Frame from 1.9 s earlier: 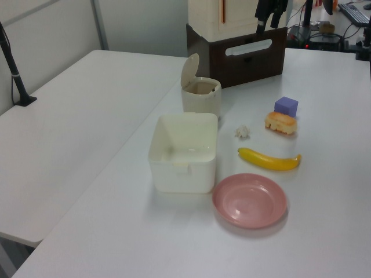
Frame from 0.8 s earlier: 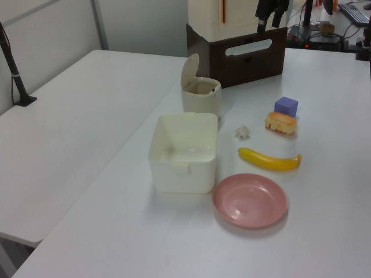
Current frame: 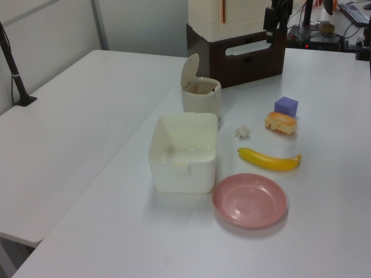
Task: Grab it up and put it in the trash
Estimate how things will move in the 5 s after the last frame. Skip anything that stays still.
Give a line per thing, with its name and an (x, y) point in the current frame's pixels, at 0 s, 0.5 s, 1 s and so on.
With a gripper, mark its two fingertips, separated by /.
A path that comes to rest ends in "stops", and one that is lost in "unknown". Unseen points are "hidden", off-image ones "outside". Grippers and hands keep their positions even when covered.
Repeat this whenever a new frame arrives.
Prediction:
crumpled white paper ball: (242, 132) (242, 132) (242, 132) (242, 132) (242, 132) (242, 132) (241, 132) (231, 129) hidden hidden hidden
gripper: (282, 33)/(270, 43) (279, 44)/(269, 55) (273, 72)/(266, 86) (266, 93)/(260, 109) (257, 106)/(253, 124) (251, 115)/(248, 133) (249, 123)/(247, 136) (244, 129)/(244, 133) (239, 122)/(239, 122) (238, 113)/(237, 115) (232, 105)/(228, 120)

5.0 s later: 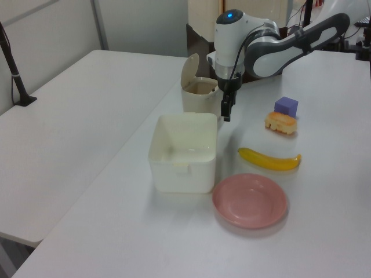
crumpled white paper ball: hidden hidden hidden hidden (209, 137) (209, 137) (209, 137) (209, 137) (210, 138) (209, 129) (209, 103)
white plastic box: (184, 152) (182, 153) (180, 154) (177, 155) (174, 155) stops
gripper: (233, 105)/(228, 120) (219, 110)/(216, 128) (213, 117)/(210, 136) (206, 126)/(204, 145) (200, 132)/(198, 144) (198, 135)/(198, 137) (200, 123)/(197, 141) (208, 126)/(202, 147) (209, 133)/(206, 145) (208, 133)/(206, 140) (206, 93)/(202, 99)

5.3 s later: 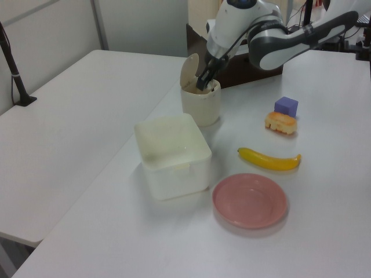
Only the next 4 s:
gripper: (208, 82)/(203, 87) (210, 76)/(205, 81) (204, 81)/(199, 85) (208, 75)/(196, 85) (214, 64)/(198, 76) (261, 34)/(244, 42) (292, 16)/(280, 20) (282, 22)/(268, 26) (284, 21)/(269, 25)

